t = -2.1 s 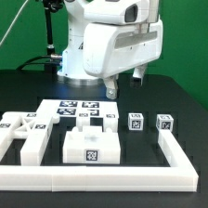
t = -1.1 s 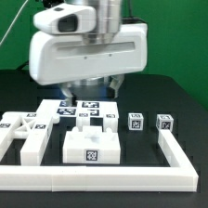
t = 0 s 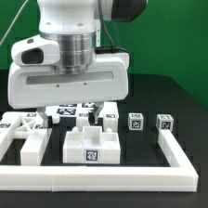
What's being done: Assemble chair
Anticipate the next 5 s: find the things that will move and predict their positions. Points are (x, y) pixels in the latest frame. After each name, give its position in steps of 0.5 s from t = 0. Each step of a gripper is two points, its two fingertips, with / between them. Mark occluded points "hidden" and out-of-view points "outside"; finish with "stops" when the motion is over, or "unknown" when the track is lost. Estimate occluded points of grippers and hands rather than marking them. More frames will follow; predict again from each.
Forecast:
white chair seat: (92, 146) (92, 146) (92, 146) (97, 144) (98, 144) (111, 149) (137, 156) (141, 157) (144, 157) stops
gripper: (52, 127)/(88, 123) (55, 132)/(90, 129) (53, 144)/(87, 140) (69, 142)/(72, 142) (70, 142)/(71, 142) (79, 146)/(81, 146) (110, 159)/(112, 159) (114, 159)/(116, 159) (99, 160)/(131, 158) (96, 160)/(134, 158) (91, 132)/(128, 131)

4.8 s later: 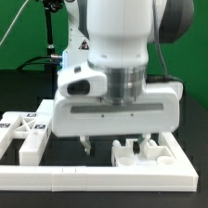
white chair leg: hidden (110, 122) (110, 122) (110, 122) (110, 122) (110, 122) (111, 122) (116, 115) (122, 104) (132, 99) (143, 97)
gripper: (94, 152)/(132, 150) (93, 114)/(129, 113) (95, 115)/(129, 115) (94, 111)/(125, 112) (98, 115)/(128, 117) (98, 119)/(128, 120) (105, 120)/(120, 120) (106, 120)/(119, 120) (115, 102)/(129, 102) (122, 93)/(137, 93) (143, 83)/(159, 82)

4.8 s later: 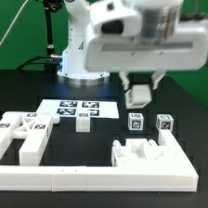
white chair leg: (138, 97) (150, 99) (170, 117) (171, 125) (173, 133) (171, 137) (170, 139) stops
gripper: (133, 88)/(148, 87) (142, 86)/(159, 84) (160, 98)/(177, 96) (160, 102)/(177, 101) (163, 114)/(179, 113) (159, 121)/(175, 120) (159, 122)/(176, 121) (149, 123)/(185, 120) (152, 124)/(190, 120) (158, 130)/(198, 125) (149, 135)/(188, 129)

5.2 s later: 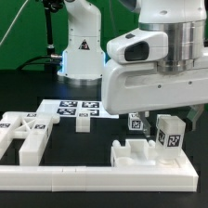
gripper: (157, 134)/(181, 131) (161, 132)/(180, 132) (164, 131)/(177, 137) (160, 130)/(190, 138) (148, 134)/(191, 135) (149, 139)/(189, 136) (160, 137)/(179, 138) (160, 136)/(176, 140) (165, 134)/(173, 141) (155, 134)/(191, 144) (152, 137)/(195, 138)

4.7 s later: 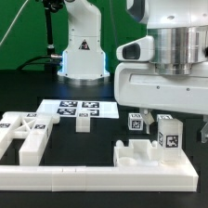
gripper: (156, 134)/(196, 140) (154, 137)/(196, 138) (163, 137)/(182, 139) (165, 137)/(176, 143) (168, 136)/(178, 144) (155, 138)/(194, 142) (152, 140)/(193, 141) (162, 140)/(180, 142) (168, 139)/(174, 145) (158, 137)/(185, 146) (152, 136)/(192, 140)

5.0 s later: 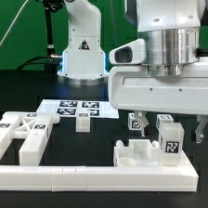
gripper: (152, 136)/(192, 140) (156, 138)/(196, 139) (165, 137)/(182, 140) (173, 135)/(183, 140) (166, 135)/(185, 142) (161, 133)/(191, 144) (157, 134)/(191, 143) (154, 134)/(196, 136) (154, 139)/(187, 138) (162, 138)/(180, 140) (167, 137)/(178, 143)

